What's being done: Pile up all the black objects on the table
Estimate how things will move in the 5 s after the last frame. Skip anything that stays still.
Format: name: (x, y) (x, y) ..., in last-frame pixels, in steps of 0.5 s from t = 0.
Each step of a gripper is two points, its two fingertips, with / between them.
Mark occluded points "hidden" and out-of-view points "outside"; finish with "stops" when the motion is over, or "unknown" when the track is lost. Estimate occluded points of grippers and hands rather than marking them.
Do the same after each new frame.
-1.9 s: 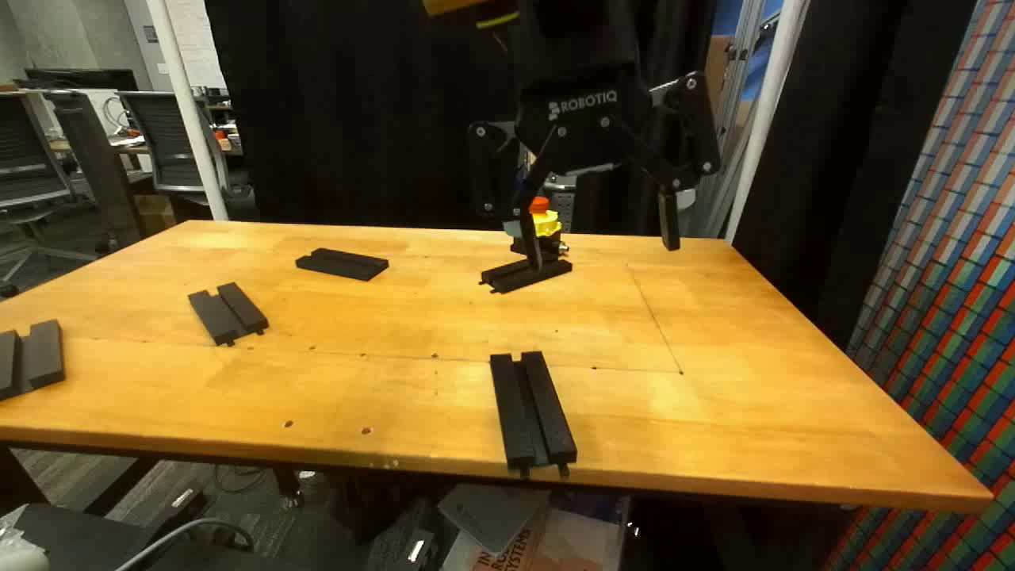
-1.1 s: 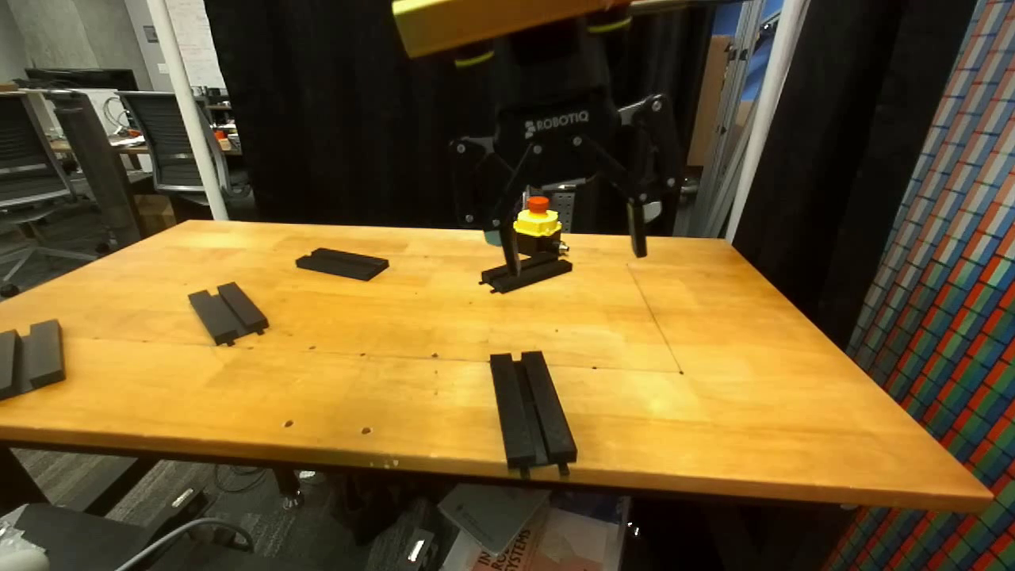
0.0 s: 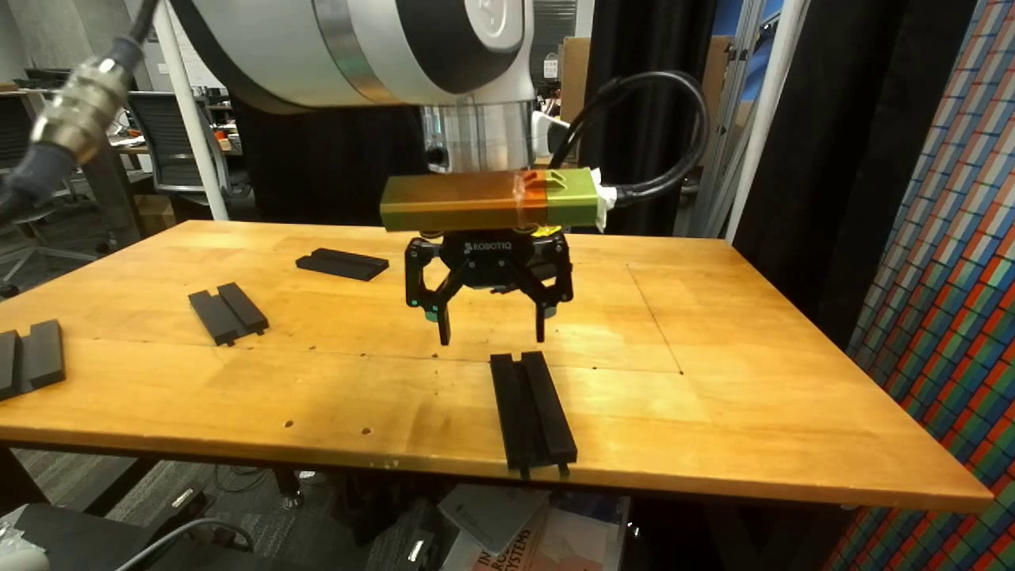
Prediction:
black grooved track piece: (531, 411) (532, 411) (538, 412) (552, 404) (553, 404) (553, 404) (538, 398) (498, 380) (458, 363) (391, 339) (384, 335)
gripper: (540, 336)/(454, 341) (554, 389)/(470, 394) (562, 407)/(481, 414) (573, 396)/(494, 409) (579, 388)/(501, 407) (592, 391)/(513, 409) (585, 407)/(517, 420) (566, 400)/(508, 409) (485, 371)/(431, 375) (413, 351)/(362, 345) (412, 347)/(358, 336)

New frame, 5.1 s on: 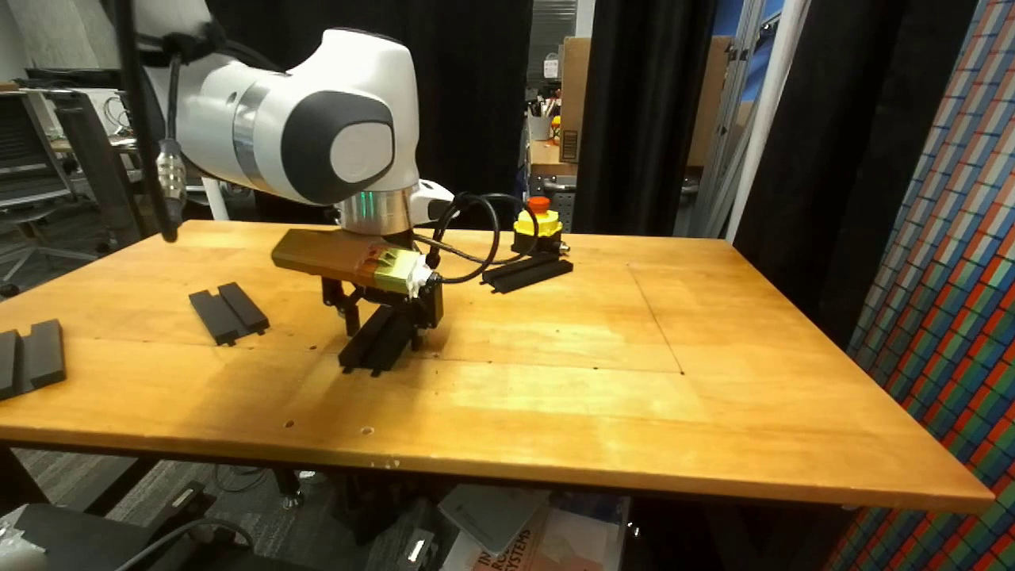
black grooved track piece: (527, 274) (527, 274) (527, 274) (527, 274) (527, 274) (527, 274) (528, 274) (523, 275) (487, 282) (436, 298) (396, 310)
gripper: (415, 346)/(357, 334) (458, 295)/(405, 287) (497, 248)/(449, 241) (535, 273)/(493, 260) (544, 272)/(505, 258) (548, 281)/(510, 267) (546, 282)/(518, 270) (543, 280)/(515, 269) (507, 289)/(476, 281) (458, 301)/(422, 296) (418, 313)/(378, 309)

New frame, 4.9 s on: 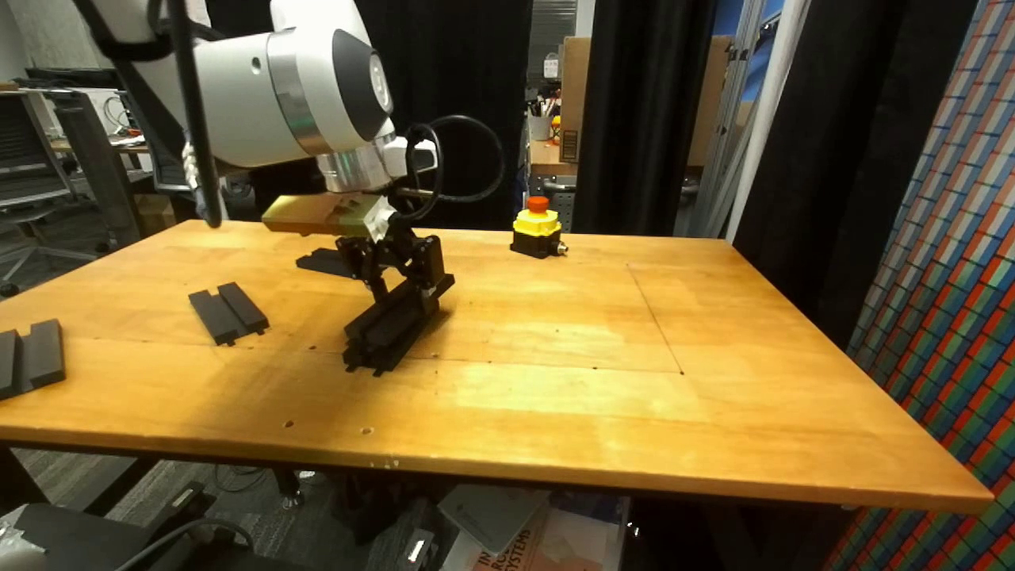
gripper: (427, 309)/(387, 305) (415, 315)/(374, 312) (425, 317)/(383, 313) (423, 319)/(379, 316) (424, 324)/(379, 322) (424, 321)/(379, 319) (423, 322)/(378, 321) (430, 316)/(370, 314) (416, 266)/(354, 272) (379, 227)/(321, 234) (359, 222)/(307, 226)

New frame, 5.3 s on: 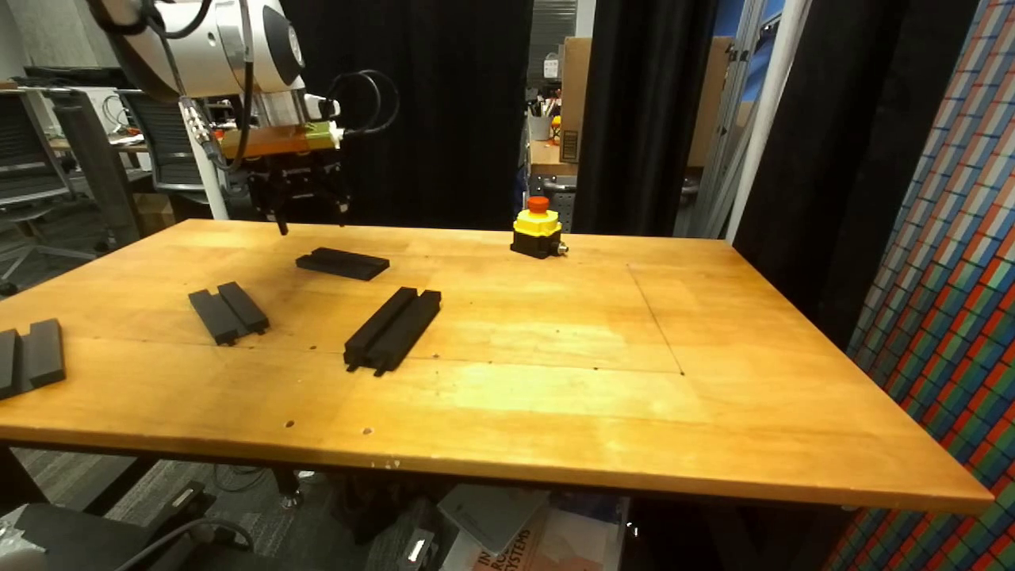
gripper: (342, 225)/(290, 234) (362, 223)/(315, 240) (377, 229)/(342, 250) (373, 235)/(341, 256) (366, 237)/(334, 258) (365, 243)/(332, 264) (366, 252)/(332, 272) (373, 255)/(339, 275) (374, 259)/(345, 276) (373, 260)/(346, 273) (373, 254)/(338, 264)

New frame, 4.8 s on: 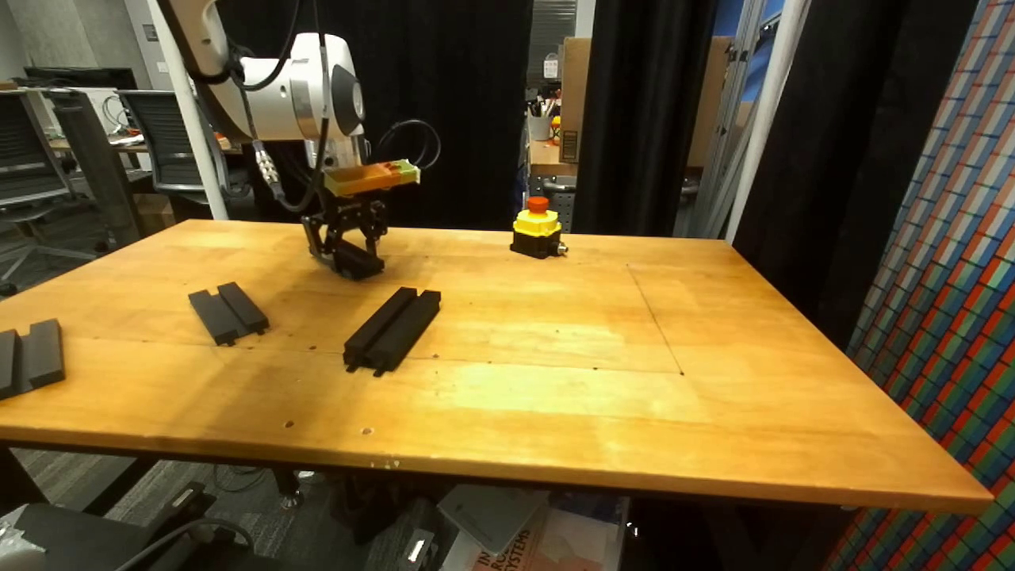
black grooved track piece: (347, 259) (355, 255) (363, 251) (370, 256) (378, 277) (385, 298) (386, 305) (387, 310) (389, 314) stops
gripper: (372, 260)/(340, 271) (377, 240)/(339, 249) (392, 242)/(348, 249) (396, 268)/(349, 270) (398, 296)/(353, 295) (404, 313)/(359, 310) (404, 320)/(360, 317) (404, 325)/(359, 322) (405, 327)/(361, 324) (409, 328)/(365, 324) (417, 324)/(357, 320)

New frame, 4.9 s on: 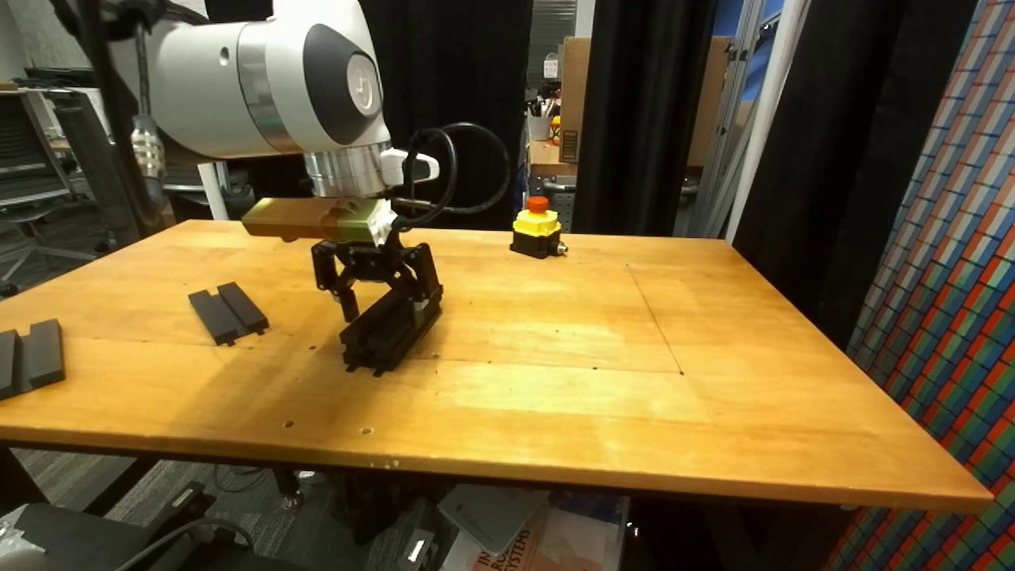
gripper: (417, 324)/(357, 320) (405, 294)/(340, 299) (322, 258)/(252, 276) (290, 260)/(223, 287) (293, 264)/(232, 291) (266, 270)/(200, 295) (252, 284)/(183, 307) (253, 292)/(184, 313) (261, 298)/(193, 318) (267, 301)/(202, 320) (260, 304)/(212, 318)

